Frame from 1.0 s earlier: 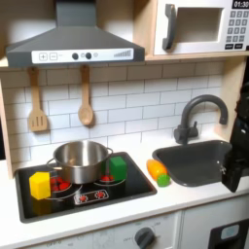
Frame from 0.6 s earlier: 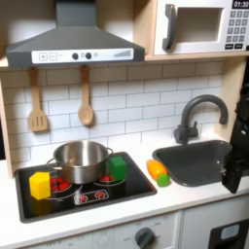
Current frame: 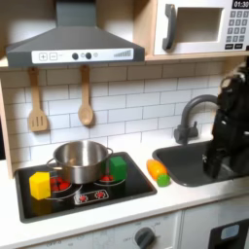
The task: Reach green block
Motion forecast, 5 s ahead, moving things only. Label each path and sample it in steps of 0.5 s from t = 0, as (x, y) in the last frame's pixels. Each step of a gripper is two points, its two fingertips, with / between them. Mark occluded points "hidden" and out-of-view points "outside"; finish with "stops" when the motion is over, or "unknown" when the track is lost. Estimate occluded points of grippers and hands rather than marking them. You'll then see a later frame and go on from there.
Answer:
gripper: (212, 178)/(234, 171) (184, 165)/(205, 159) (162, 155)/(181, 150) (141, 151)/(159, 146) (128, 151)/(146, 146) (115, 152)/(133, 147) (113, 156)/(131, 152) (112, 159)/(130, 155) (110, 164)/(128, 160) (109, 171)/(127, 166) (109, 176)/(126, 171)

